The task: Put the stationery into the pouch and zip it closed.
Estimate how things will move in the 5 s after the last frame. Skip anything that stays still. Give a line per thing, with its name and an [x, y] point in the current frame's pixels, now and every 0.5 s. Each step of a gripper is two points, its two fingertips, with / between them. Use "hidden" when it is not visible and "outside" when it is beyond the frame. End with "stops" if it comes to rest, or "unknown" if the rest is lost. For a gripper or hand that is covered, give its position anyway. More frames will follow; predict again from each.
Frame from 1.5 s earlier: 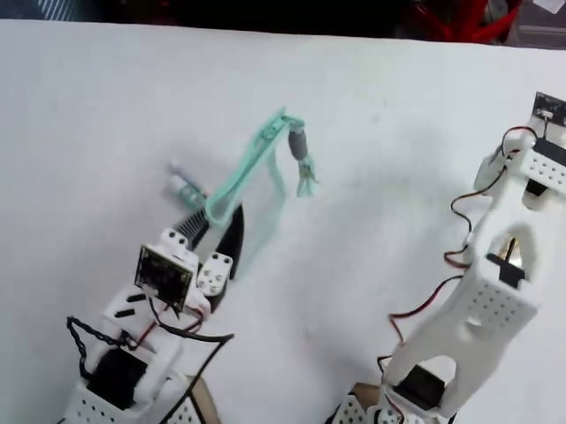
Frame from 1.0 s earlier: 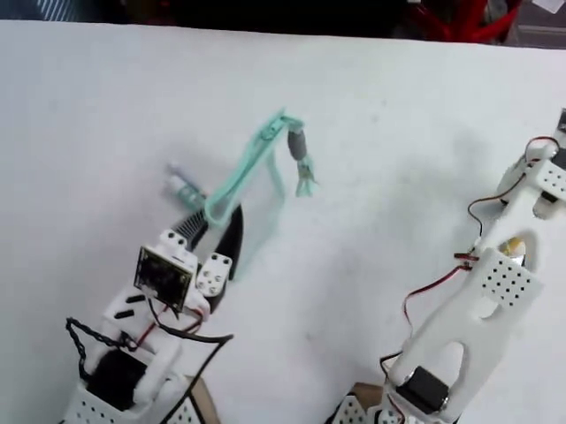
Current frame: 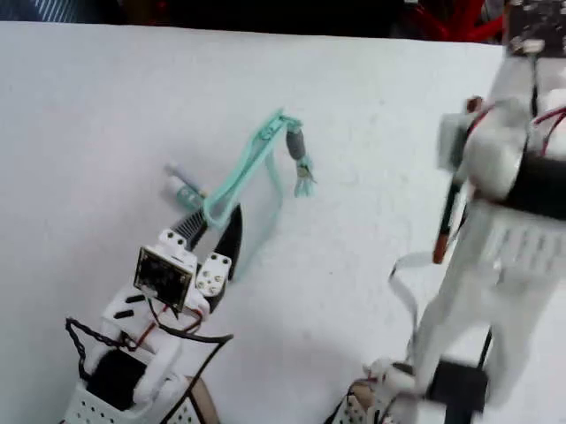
brown and black pen: [457, 180] [359, 128] [261, 75] hidden hidden hidden hidden hidden hidden hidden hidden
light blue eraser: hidden hidden [506, 264] [506, 264] [506, 264] [506, 264] [506, 264] [506, 264] [507, 263] [510, 260] [512, 248]
left gripper: [209, 210]/[240, 203] [213, 210]/[250, 209] [218, 209]/[260, 216] stops
right gripper: [460, 141]/[478, 146] [354, 79]/[379, 77] [249, 18]/[281, 9] [248, 68]/[289, 49] [248, 119]/[297, 90] [248, 170]/[305, 131] [433, 173]/[475, 162] [527, 217]/[555, 237] [515, 241]/[540, 267] [510, 246]/[527, 271] [509, 237]/[525, 258]

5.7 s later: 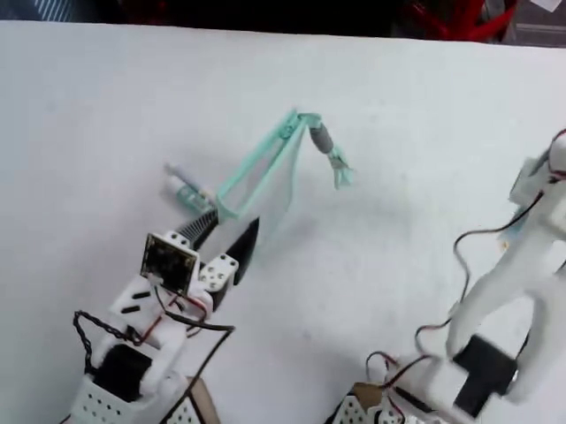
mint green zipper pouch: [257, 188] [257, 188] [257, 188] [259, 190] [258, 188] [254, 186] [249, 184] [245, 183] stops
light blue eraser: [516, 224] [371, 146] [269, 114] [249, 144] hidden hidden hidden hidden hidden hidden hidden
left gripper: [218, 209]/[260, 216] [218, 209]/[260, 216] [218, 209]/[260, 216] [219, 209]/[260, 217] [215, 206]/[256, 218] [211, 206]/[252, 216] [208, 207]/[247, 213] [205, 208]/[241, 209] stops
right gripper: [512, 212]/[532, 224] [357, 139]/[388, 132] [253, 107]/[281, 93] [235, 137]/[258, 121] [244, 161]/[276, 139] [328, 175]/[361, 165] [432, 188]/[461, 194] [535, 201]/[562, 223] [530, 203]/[554, 223] [534, 206]/[549, 219] [543, 203]/[553, 213]

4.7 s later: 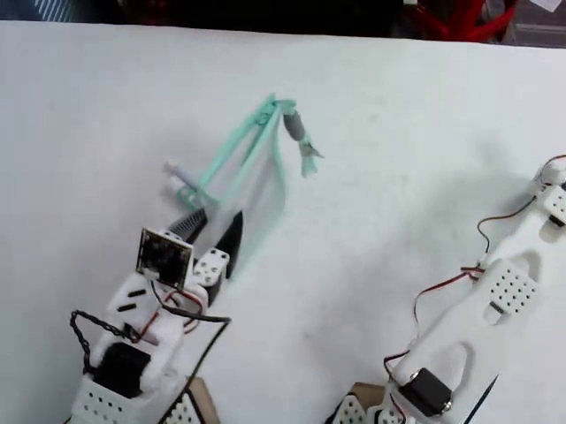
yellow pen: hidden hidden [561, 210] [536, 177] [416, 167] [333, 116] [237, 84] [183, 67] [204, 103] [242, 131] hidden
right gripper: [538, 207]/[548, 216] [547, 201]/[556, 210] [557, 195]/[564, 204] [524, 140]/[538, 146] [405, 157]/[423, 153] [319, 104]/[338, 96] [216, 65]/[233, 52] [158, 46]/[178, 35] [183, 83]/[202, 72] [227, 120]/[244, 107] [267, 98]/[307, 85]

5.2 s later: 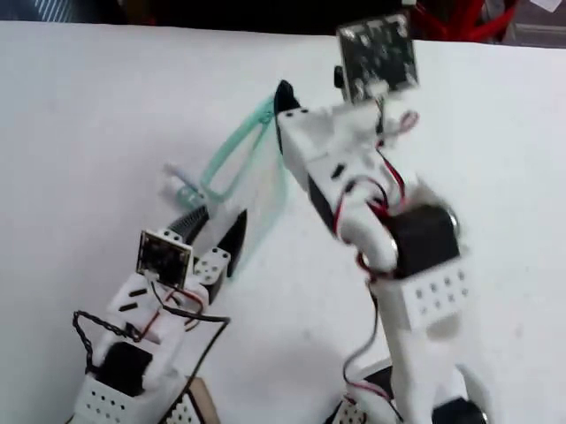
mint green zipper pouch: [247, 184] [247, 184] [247, 184] [249, 185] [259, 185] [273, 186] [275, 188] [276, 188] stops
green and white glue stick: [192, 199] [192, 199] [192, 199] [192, 199] [192, 199] [192, 199] [192, 199] [184, 205] [175, 198] [166, 132] [226, 149]
left gripper: [207, 206]/[247, 209] [207, 206]/[247, 209] [207, 206]/[247, 211] [211, 208]/[254, 222] [138, 213]/[195, 223] [122, 198]/[184, 206] [154, 188]/[200, 186] [169, 201]/[191, 193] [166, 196]/[183, 189] [154, 131]/[180, 129] [210, 144]/[241, 151]
right gripper: [283, 80]/[338, 68] [271, 95]/[317, 87] [250, 110]/[290, 101] [260, 115]/[279, 110] [273, 111]/[288, 108] [287, 120]/[305, 114] [293, 122]/[310, 118] [294, 122]/[311, 118] [295, 126]/[314, 123] [295, 126]/[314, 123] [300, 126]/[318, 123]

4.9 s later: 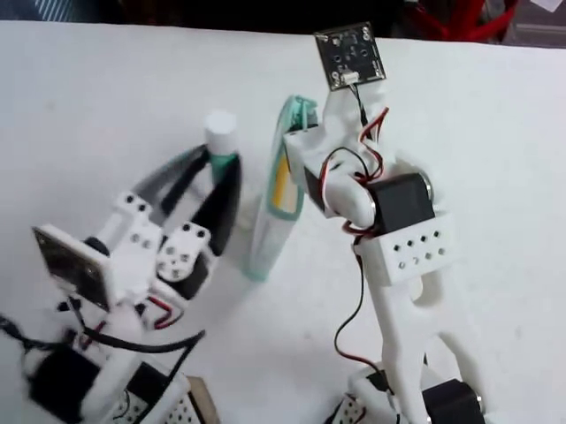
mint green zipper pouch: [278, 188] [290, 187] [292, 187] [294, 187] [292, 186] [286, 190] [281, 196] [281, 196] [279, 194] [276, 190] [279, 187]
yellow pen: [279, 187] [293, 181] [295, 181] [296, 181] hidden hidden hidden hidden hidden [275, 178] [283, 177]
green and white glue stick: [223, 152] [238, 137] [254, 140] [271, 143] [285, 147] [283, 139] [274, 128] [273, 138] [274, 129] [277, 92] [284, 48]
left gripper: [207, 147]/[238, 154] [224, 133]/[255, 140] [240, 133]/[270, 140] [256, 132]/[285, 140] [270, 135]/[301, 145] [268, 130]/[298, 141] [259, 123]/[286, 133] [258, 135]/[284, 143] [255, 143]/[276, 149] [248, 147]/[259, 150] [184, 160]/[199, 160]
right gripper: [295, 126]/[314, 123] [320, 126]/[336, 126] [322, 127]/[338, 127] [324, 129]/[340, 129] [320, 125]/[336, 124] [308, 132]/[325, 129] [295, 145]/[314, 139] [292, 144]/[312, 138] [288, 150]/[307, 142] [281, 166]/[298, 155] [290, 167]/[308, 157]

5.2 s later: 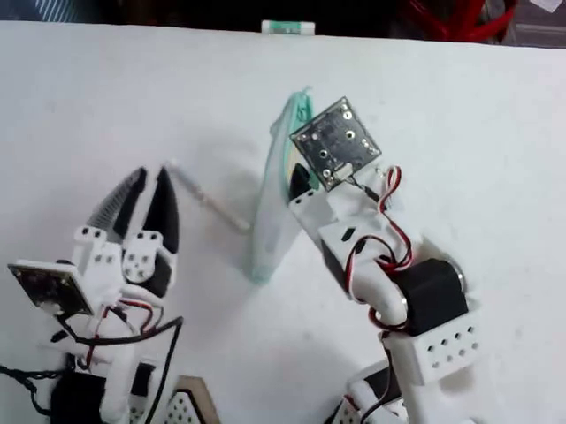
pastel pink and lavender pen: [208, 197] [208, 197] [208, 197] [208, 197] [208, 197] [204, 193] [183, 173] [163, 128] [174, 116] [231, 99] [273, 83]
left gripper: [143, 167]/[164, 166] [147, 171]/[167, 170] [163, 169]/[187, 164] [173, 176]/[196, 168] [178, 182]/[197, 173] [182, 177]/[192, 171] [169, 150]/[181, 145] [146, 99]/[168, 94] [150, 100]/[177, 94] [212, 85]/[239, 82] [258, 64]/[282, 64]
right gripper: [298, 163]/[317, 154] [302, 166]/[320, 156] [302, 166]/[320, 156] [302, 166]/[320, 156] [302, 166]/[320, 157] [302, 168]/[322, 158] [302, 168]/[322, 158] [302, 167]/[328, 157] [299, 162]/[333, 156] [299, 154]/[331, 154] [305, 153]/[337, 153]

